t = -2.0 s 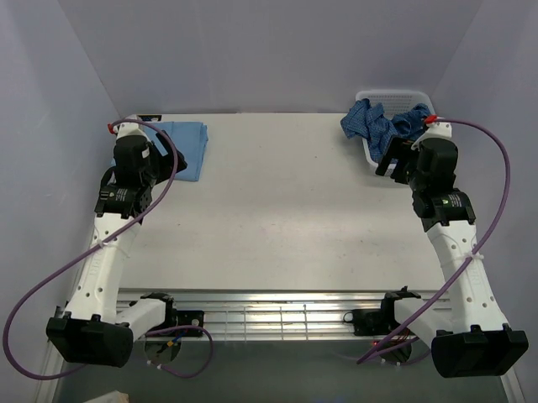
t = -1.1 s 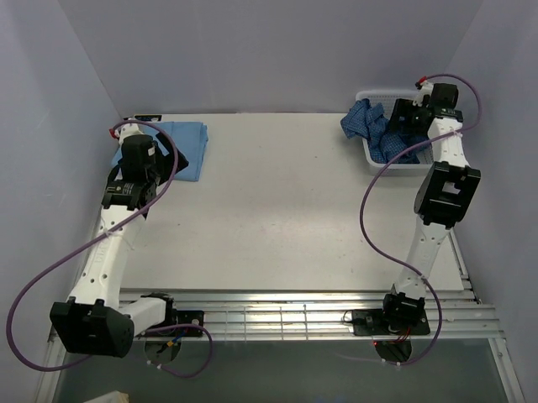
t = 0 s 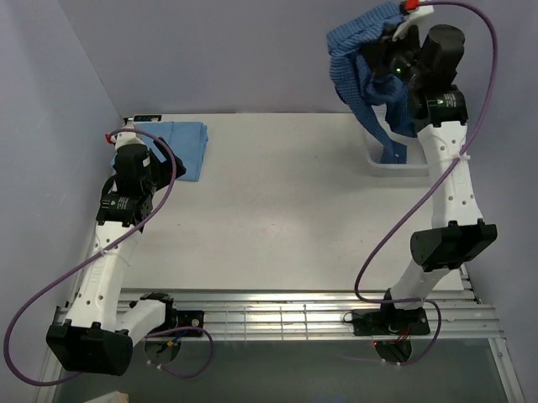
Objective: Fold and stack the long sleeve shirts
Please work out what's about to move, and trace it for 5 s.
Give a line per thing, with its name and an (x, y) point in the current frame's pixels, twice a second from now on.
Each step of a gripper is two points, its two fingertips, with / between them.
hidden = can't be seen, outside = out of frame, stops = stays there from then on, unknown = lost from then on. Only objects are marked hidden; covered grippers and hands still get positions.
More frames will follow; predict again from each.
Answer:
dark blue plaid shirt: (375, 74) (289, 168) (290, 198) (291, 206) (291, 207) (295, 196) (297, 152) (285, 114) (260, 159) (275, 212) (276, 213)
robot's left gripper: (153, 175)/(179, 160) (152, 177)/(179, 163) (183, 205)/(206, 192) (234, 237)/(250, 228) (253, 239)/(271, 233) (258, 230)/(258, 230) (202, 131)/(202, 131) (77, 66)/(77, 66) (80, 75)/(80, 75) (169, 195)/(192, 183) (162, 224)/(182, 205)
robot's right gripper: (362, 47)/(363, 47) (300, 110)/(307, 105) (311, 169)/(335, 159) (265, 202)/(283, 184) (283, 195)/(284, 194) (304, 166)/(304, 166) (367, 93)/(368, 93) (475, 36)/(476, 35) (431, 22)/(432, 22) (326, 142)/(348, 139) (321, 157)/(346, 153)

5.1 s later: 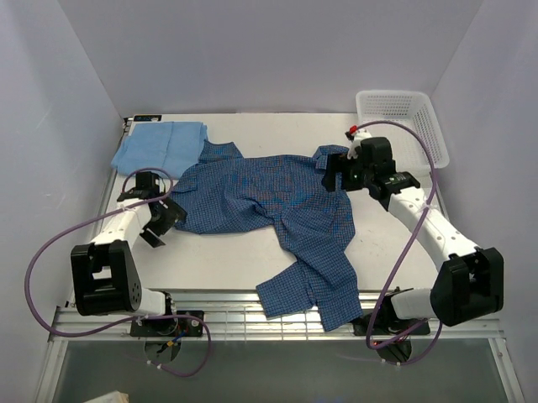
dark blue plaid shirt: (277, 213) (277, 213) (277, 213) (277, 213) (277, 213) (277, 212) (278, 154) (277, 108) (274, 110) (259, 159) (253, 218)
robot's left gripper: (165, 242)/(184, 222) (186, 229)/(198, 212) (193, 215)/(193, 215) (193, 216)/(193, 216) (193, 217)/(193, 217) (191, 211)/(191, 211) (158, 93)/(158, 93) (137, 13)/(137, 13) (126, 50)/(126, 50) (55, 35)/(55, 35) (149, 161)/(163, 142)
robot's right gripper: (322, 180)/(347, 177) (322, 206)/(345, 204) (317, 213)/(339, 213) (314, 213)/(335, 214) (310, 209)/(327, 211) (323, 201)/(323, 201) (369, 75)/(369, 75) outside (422, 34)/(422, 33) (498, 41)/(499, 41) (350, 124)/(351, 123)

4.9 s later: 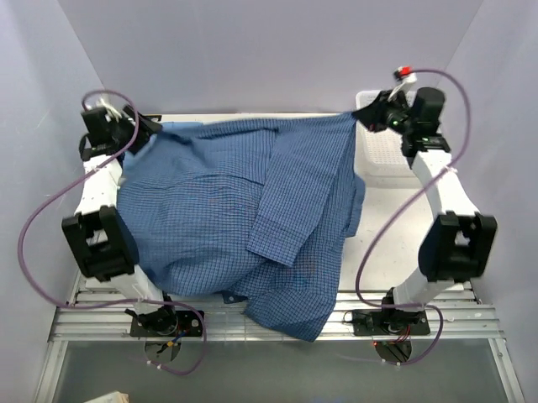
dark blue plaid shirt: (244, 210) (266, 225) (272, 225) (272, 225) (272, 225) (272, 222) (274, 218) (274, 218) (274, 218) (280, 204) (289, 179)
robot's left gripper: (148, 140)/(160, 125) (141, 175)/(157, 155) (180, 228)/(196, 208) (193, 228)/(207, 212) (198, 216)/(198, 216) (195, 204)/(195, 204) (189, 210)/(201, 197) (172, 252)/(191, 231) (190, 274)/(205, 255) (195, 222)/(195, 222) (181, 188)/(197, 168)
robot's right gripper: (355, 111)/(355, 111) (332, 137)/(355, 134) (294, 240)/(312, 223) (297, 254)/(310, 238) (307, 223)/(307, 223) (327, 110)/(327, 110) (330, 104)/(357, 100) (338, 208)/(363, 211) (328, 264)/(353, 267) (344, 237)/(344, 237) (360, 173)/(363, 174)

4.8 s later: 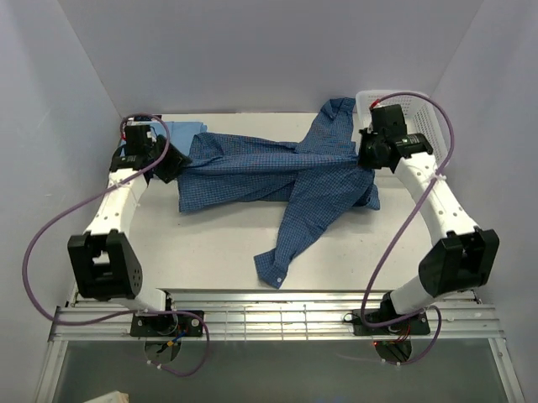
dark blue plaid shirt: (288, 176) (290, 183) (290, 183) (290, 183) (290, 181) (296, 123) (319, 105) (295, 149) (280, 115) (289, 39) (280, 154)
robot's left gripper: (181, 172)/(190, 161) (186, 203)/(202, 183) (196, 191)/(210, 174) (207, 187)/(214, 179) (210, 169)/(210, 169) (172, 54)/(172, 54) (69, 3)/(69, 3) outside (157, 7)/(157, 7) (126, 3)/(126, 3) (183, 203)/(190, 196)
robot's right gripper: (360, 164)/(361, 164) (347, 186)/(370, 189) (348, 196)/(371, 200) (343, 181)/(364, 186) (362, 181)/(362, 181) (434, 67)/(435, 67) outside outside outside outside (354, 180)/(359, 180)

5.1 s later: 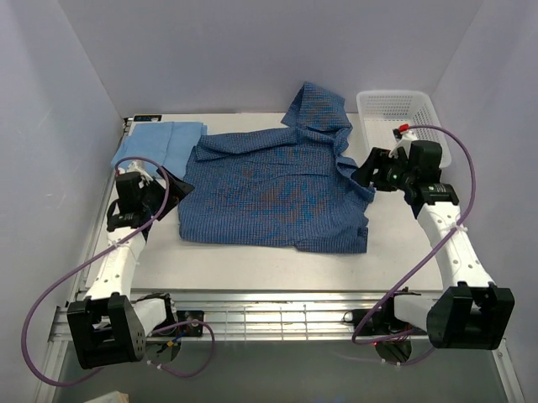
dark blue plaid shirt: (278, 183) (279, 185) (279, 186) (277, 179) (274, 172) (272, 171) (272, 171) (273, 175) (279, 187) (279, 192) (279, 192)
robot's left gripper: (175, 203)/(192, 187) (182, 206)/(198, 189) (195, 222)/(209, 205) (195, 224)/(209, 206) (190, 219)/(205, 200) (184, 228)/(200, 208) (180, 242)/(196, 221) (189, 245)/(197, 231) (192, 247)/(192, 247) (188, 244)/(188, 244) (180, 223)/(180, 223)
robot's right gripper: (352, 175)/(369, 178) (355, 230)/(379, 240) (352, 260)/(375, 275) (336, 222)/(336, 222) (306, 147)/(323, 151) (332, 220)/(357, 221) (331, 215)/(332, 215) (341, 221)/(341, 222) (359, 262)/(359, 262) (387, 245)/(387, 245) (370, 233)/(370, 233)

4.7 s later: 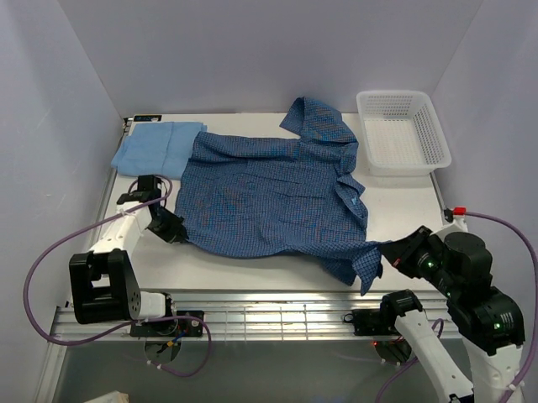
dark blue plaid shirt: (279, 193) (279, 191) (277, 186) (275, 182) (274, 180) (274, 182) (272, 198) (272, 207) stops
robot's left gripper: (187, 238)/(187, 238) (179, 211)/(179, 211) (186, 190)/(187, 189) (180, 189)/(195, 169) (189, 201)/(206, 182) (186, 212)/(203, 194) (184, 243)/(203, 224) (172, 243)/(193, 225) (261, 176)/(286, 170) (305, 215)/(330, 216) (298, 226)/(323, 227)
robot's right gripper: (379, 245)/(380, 245) (373, 214)/(373, 214) (364, 172)/(364, 172) (337, 147)/(350, 148) (319, 204)/(342, 203) (318, 234)/(341, 234) (336, 245)/(360, 250) (341, 253)/(366, 260) (359, 205)/(384, 216) (383, 207)/(407, 222) (378, 210)/(402, 224)

